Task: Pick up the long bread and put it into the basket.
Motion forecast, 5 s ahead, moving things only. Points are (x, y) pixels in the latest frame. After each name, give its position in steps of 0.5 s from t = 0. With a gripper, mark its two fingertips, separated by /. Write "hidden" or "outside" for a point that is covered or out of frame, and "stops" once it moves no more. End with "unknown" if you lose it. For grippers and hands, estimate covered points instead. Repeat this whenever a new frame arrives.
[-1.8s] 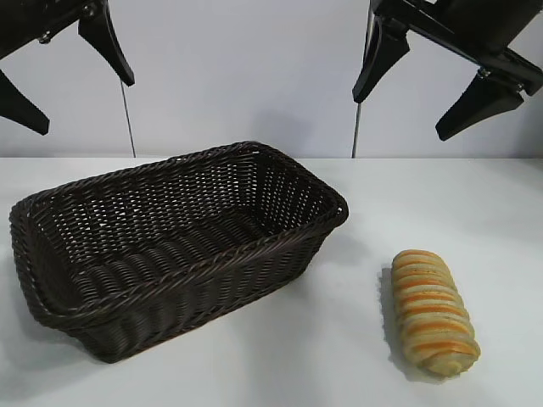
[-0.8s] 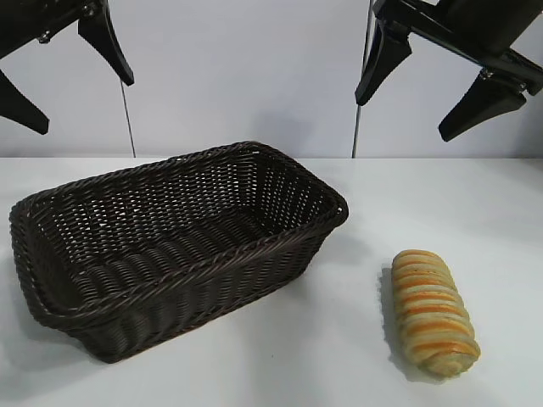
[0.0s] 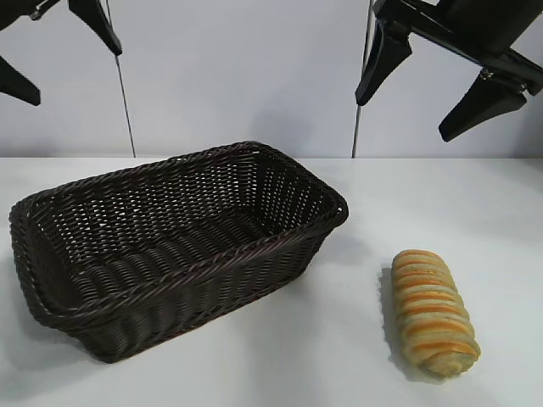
dark wicker basket: (176, 248) (176, 248) (178, 244) (185, 230) (192, 216) (202, 188) (211, 205) (219, 242) stops
left gripper: (37, 103)/(119, 53) (16, 184)/(89, 150) (7, 246)/(68, 226) (38, 246)/(77, 233) (69, 247)/(86, 240) (86, 202)/(99, 196) (100, 208)/(112, 203) (108, 240)/(126, 234) (86, 203)/(146, 186) (28, 140)/(93, 125) outside

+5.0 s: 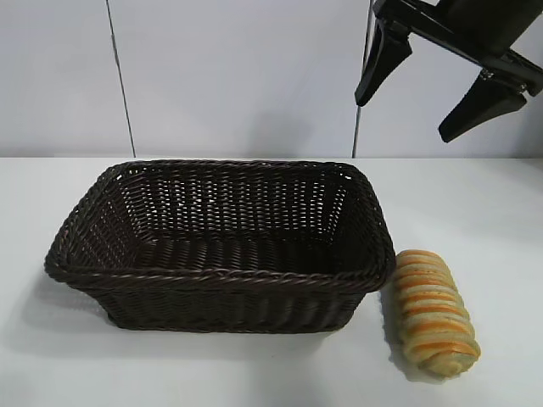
right gripper: (360, 105)/(444, 140) (360, 106)/(444, 140) (361, 108)/(443, 139) (370, 116)/(454, 143) (380, 125)/(466, 147) (390, 134)/(477, 152) (403, 165)/(494, 179) (414, 202)/(508, 214) (417, 256)/(510, 267) (416, 266)/(498, 278) (428, 276)/(470, 284)

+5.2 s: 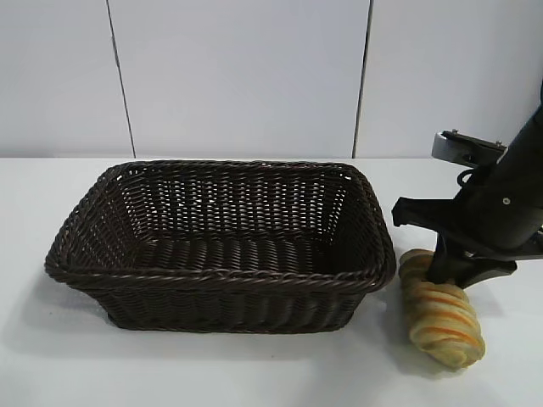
long striped bread: (440, 309) (448, 257) (441, 172) (375, 151) (251, 165) (227, 217) (223, 237) stops
right gripper: (433, 281)/(458, 287) (440, 226)/(463, 232) (433, 142)/(456, 147) (364, 124)/(383, 126) (233, 145)/(245, 140) (207, 204)/(221, 198) (201, 231)/(215, 223) (208, 211)/(239, 185) (240, 136)/(293, 114) (329, 67)/(398, 51) (412, 35)/(485, 24)

